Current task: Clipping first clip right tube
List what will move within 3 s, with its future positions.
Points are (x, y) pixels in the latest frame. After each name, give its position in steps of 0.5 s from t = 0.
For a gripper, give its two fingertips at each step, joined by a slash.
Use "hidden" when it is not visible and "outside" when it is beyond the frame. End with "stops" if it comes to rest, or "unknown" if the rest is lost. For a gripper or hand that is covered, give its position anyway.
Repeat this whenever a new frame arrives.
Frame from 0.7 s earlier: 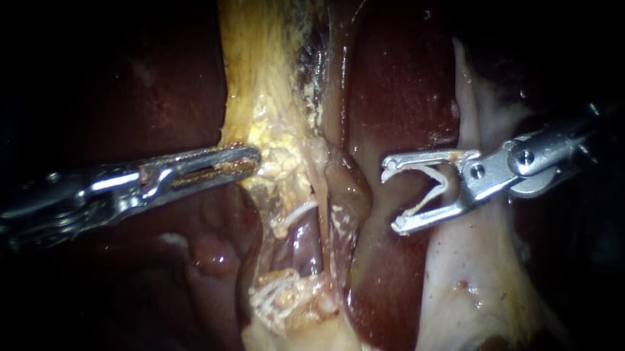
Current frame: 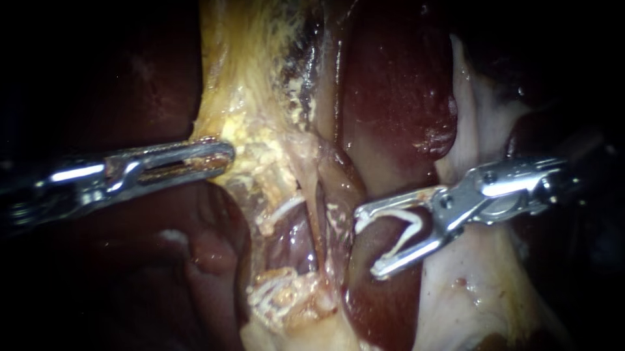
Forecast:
white surgical clip: (396, 232) (357, 237) (336, 235) (326, 245) (325, 266) (322, 282) (320, 281)
left gripper: (233, 150)/(228, 165) (226, 160)/(220, 176) stops
right gripper: (356, 213)/(375, 273) (323, 218)/(338, 276) (303, 220)/(319, 272) (291, 233)/(312, 283) (289, 260)/(315, 307) (288, 279)/(307, 315) (290, 286)/(297, 300)

